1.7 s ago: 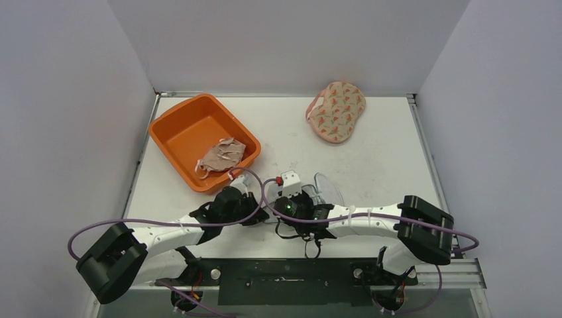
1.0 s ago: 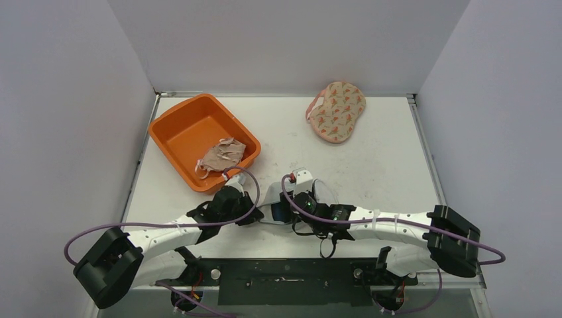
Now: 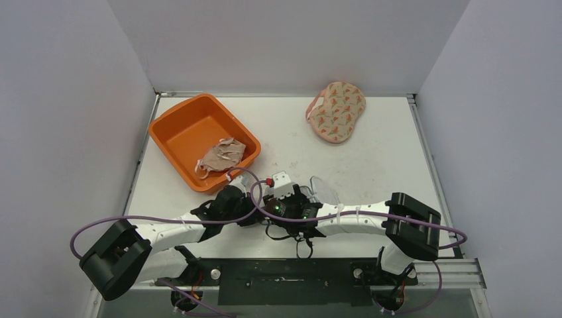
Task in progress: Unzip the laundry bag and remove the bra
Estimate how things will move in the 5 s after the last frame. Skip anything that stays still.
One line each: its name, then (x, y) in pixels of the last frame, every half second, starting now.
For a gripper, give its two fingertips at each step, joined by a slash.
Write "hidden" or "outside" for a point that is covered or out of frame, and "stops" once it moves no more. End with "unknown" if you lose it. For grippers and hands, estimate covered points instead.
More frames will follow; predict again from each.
navy blue bra: hidden hidden (279, 205) (285, 200) (301, 193) (303, 183) (301, 172) (291, 161) (280, 154) (273, 144) (269, 138)
orange bra with black straps: hidden hidden (281, 211) (288, 209) (286, 204) (287, 195) stops
robot's left gripper: (264, 217)/(265, 217) (264, 216)/(265, 215) (267, 202)/(268, 201) (270, 194)/(271, 193) (267, 198)/(268, 198) (260, 192)/(268, 190) (248, 182)/(267, 178) (233, 144)/(251, 155) (260, 147)/(277, 168) (255, 151)/(279, 167) (265, 149)/(275, 155)
robot's right gripper: (276, 208)/(292, 201) (284, 205)/(287, 204) (285, 210)/(288, 208) (286, 206)/(289, 204) (299, 188)/(302, 186) (302, 175)/(305, 174) (300, 159)/(303, 159) (289, 144)/(293, 144) (277, 137)/(280, 138) (270, 133)/(273, 134) (266, 133)/(269, 135)

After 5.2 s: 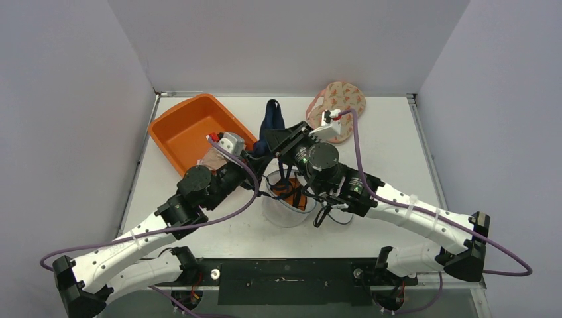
navy blue bra: (270, 137) (255, 129) (210, 109) (197, 114) (197, 131) (196, 143) (196, 149) stops
robot's left gripper: (270, 151)/(272, 152) (257, 144)/(259, 145) (216, 114)/(218, 114) (196, 113)/(197, 112) (201, 127)/(202, 125) (194, 145)/(203, 131) (178, 134)/(195, 115) (256, 183)/(279, 182) (261, 198)/(269, 198) (259, 210)/(260, 210) (262, 209)/(263, 209)
robot's right gripper: (264, 131)/(269, 134) (262, 134)/(283, 140) (285, 158)/(308, 151) (288, 197)/(308, 187) (296, 197)/(316, 186) (301, 196)/(322, 186) (302, 190)/(325, 182) (305, 191)/(331, 190) (297, 213)/(314, 209) (289, 219)/(312, 211) (282, 196)/(302, 192)

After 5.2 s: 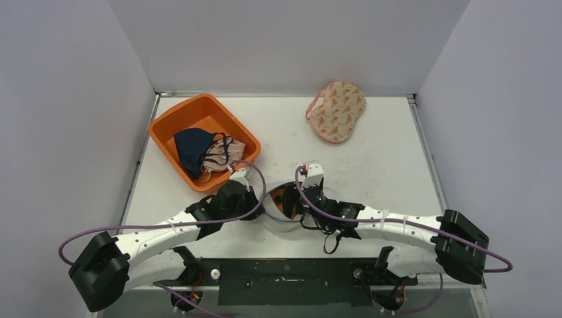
robot's left gripper: (263, 209)/(264, 209) (265, 209)/(266, 209) (268, 207)/(268, 207) (270, 206)/(271, 206) (270, 209)/(270, 209) (267, 206)/(268, 206) (262, 190)/(263, 190) (268, 193)/(269, 192) (270, 194)/(273, 194) (250, 177)/(270, 180) (274, 175)/(285, 198)
robot's right gripper: (282, 197)/(301, 192) (277, 198)/(298, 191) (272, 196)/(293, 188) (280, 198)/(302, 194) (279, 201)/(289, 199) (284, 199)/(287, 198) (287, 207)/(290, 205) (286, 208)/(289, 206) (303, 193)/(306, 191) (304, 199)/(307, 197) (300, 204)/(302, 202)

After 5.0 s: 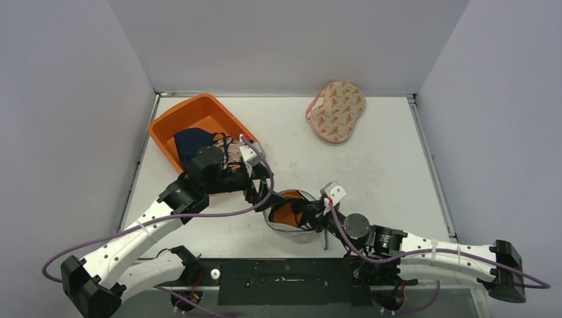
orange bra with black straps: (289, 211) (286, 214) (285, 216) (285, 218) (286, 211) (280, 192) (271, 170) (255, 142) (196, 102) (200, 122) (208, 129)
robot's left gripper: (274, 174)/(284, 197) (286, 190)/(293, 215) (291, 202)/(293, 211) (291, 205)/(292, 207) (287, 197)/(288, 198) (282, 190)/(283, 191) (270, 179)/(271, 180) (237, 133)/(239, 134) (171, 97)/(172, 96) (187, 118)/(188, 117) (194, 127)/(195, 126)
robot's right gripper: (300, 204)/(302, 202) (297, 207)/(299, 205) (296, 208)/(298, 206) (289, 216)/(307, 198) (301, 204)/(322, 190) (306, 198)/(330, 196) (313, 198)/(335, 199) (316, 195)/(337, 189) (306, 203)/(327, 194) (299, 212)/(319, 202) (299, 214)/(319, 203)

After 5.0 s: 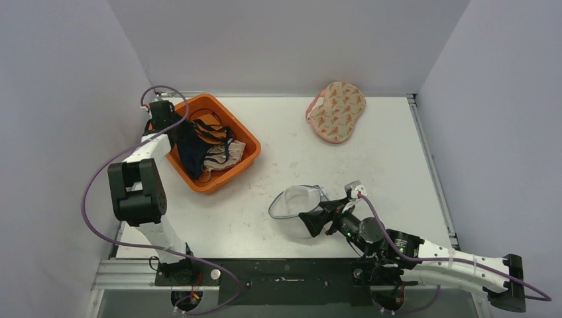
white mesh laundry bag: (298, 212) (298, 211) (298, 211) (298, 211) (298, 211) (297, 209) (284, 200) (260, 212) (261, 213) (273, 208) (286, 187)
robot's left gripper: (195, 127)/(195, 126) (180, 137)/(190, 125) (194, 128)/(203, 120) (236, 166)/(256, 160) (254, 212)/(272, 202) (270, 209)/(273, 208) (256, 179)/(257, 179) (242, 189)/(243, 189) (242, 194)/(243, 194) (243, 195)/(244, 195) (259, 174)/(260, 174)
robot's right gripper: (299, 214)/(319, 203) (302, 212)/(322, 201) (303, 210)/(324, 199) (315, 202)/(339, 199) (314, 202)/(339, 201) (314, 201)/(339, 201) (315, 199)/(341, 199) (306, 209)/(332, 207) (311, 210)/(323, 210) (320, 201)/(323, 201) (331, 162)/(333, 162)

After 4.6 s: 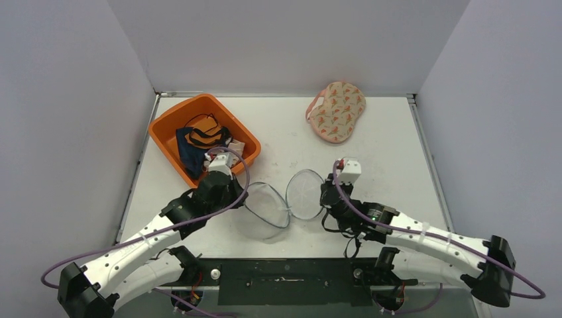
white mesh laundry bag: (277, 206) (290, 179) (288, 196) (296, 168) (297, 177) (298, 188) (298, 191) (298, 191) (297, 192) (301, 184) (301, 180)
robot's left gripper: (246, 193)/(247, 193) (260, 169)/(261, 169) (265, 183)/(266, 183) (266, 171)/(267, 171) (268, 177)/(269, 177) (274, 186)/(275, 186) (262, 181)/(282, 177) (281, 159)/(297, 146) (299, 168)/(309, 160) (306, 164)/(306, 164) (289, 180)/(290, 179)
robot's right gripper: (323, 185)/(325, 185) (329, 162)/(331, 162) (321, 167)/(324, 167) (325, 147)/(328, 147) (327, 152)/(330, 151) (321, 166)/(324, 165) (318, 169)/(320, 168) (315, 171)/(317, 170) (309, 174)/(312, 173) (290, 190)/(315, 174) (304, 195)/(326, 189)

